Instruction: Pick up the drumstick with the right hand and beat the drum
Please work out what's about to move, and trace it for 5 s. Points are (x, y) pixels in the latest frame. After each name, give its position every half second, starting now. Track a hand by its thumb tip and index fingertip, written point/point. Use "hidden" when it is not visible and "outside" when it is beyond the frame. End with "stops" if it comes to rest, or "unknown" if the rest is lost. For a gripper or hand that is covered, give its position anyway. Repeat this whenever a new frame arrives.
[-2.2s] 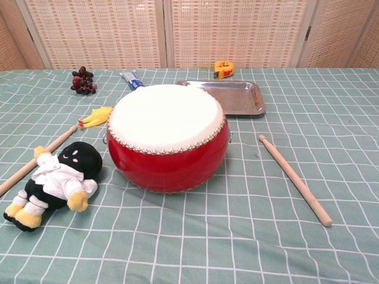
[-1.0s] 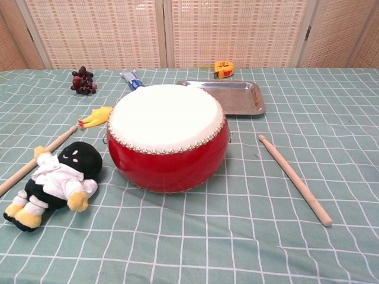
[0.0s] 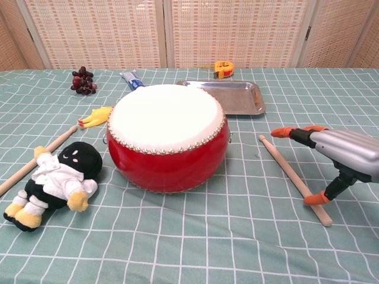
wooden drumstick: (295, 180) (299, 171) (301, 169) (301, 168) (297, 170) (284, 176) (282, 175) (282, 175) (282, 175) (280, 174) (285, 141)
right robot hand: (305, 201)/(272, 134) (323, 180)/(295, 117) (311, 160)/(288, 114) (292, 147)/(272, 117) (276, 160)/(255, 131) (268, 178)/(241, 148) (278, 180)/(256, 154) (266, 175)/(251, 159) (265, 178)/(252, 166) (265, 180)/(255, 171) (278, 143)/(272, 131)

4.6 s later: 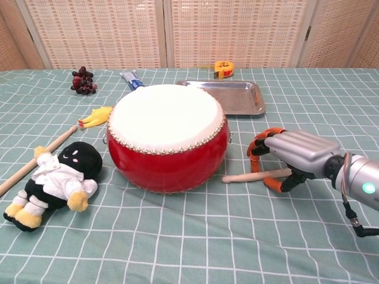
wooden drumstick: (279, 173) (287, 133) (304, 101) (315, 95) (316, 106) (340, 114) (335, 114) (332, 115) (326, 115) (320, 116) (310, 127)
right robot hand: (265, 180)/(255, 172) (282, 134)/(276, 121) (307, 93)/(301, 83) (323, 79)/(314, 73) (322, 81)/(313, 79) (325, 93)/(317, 90) (311, 120)/(313, 115) (298, 143)/(327, 138) (292, 143)/(327, 138) (291, 137)/(325, 137) (287, 140)/(321, 140)

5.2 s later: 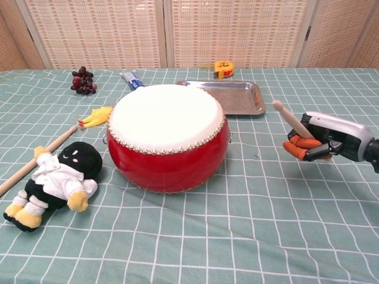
wooden drumstick: (304, 133) (300, 109) (275, 86) (244, 83) (230, 74) (227, 67) (229, 70) (232, 78) (222, 65) (218, 61) (224, 77)
right robot hand: (284, 145)/(319, 144) (284, 122)/(317, 117) (267, 99)/(293, 91) (242, 93)/(261, 87) (228, 84)/(245, 78) (225, 79)/(243, 72) (227, 82)/(244, 75) (231, 90)/(246, 84) (219, 76)/(238, 69) (215, 73)/(235, 66) (224, 88)/(240, 83)

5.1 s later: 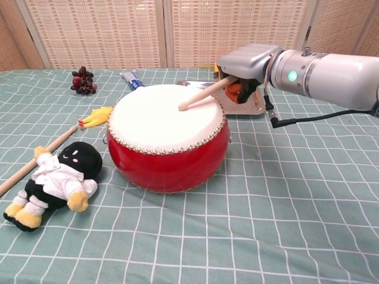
wooden drumstick: (226, 82) (219, 69) (222, 70) (220, 62) (226, 72) (225, 69) (232, 68) (248, 65) (242, 68) (249, 96) (247, 102)
right robot hand: (226, 92)/(241, 87) (217, 79)/(235, 74) (219, 81)/(237, 76) (216, 73)/(235, 68) (223, 82)/(239, 78) (220, 80)/(238, 75) (229, 79)/(245, 73) (246, 78)/(259, 71) (238, 83)/(246, 75) (233, 99)/(226, 64) (230, 99)/(218, 57)

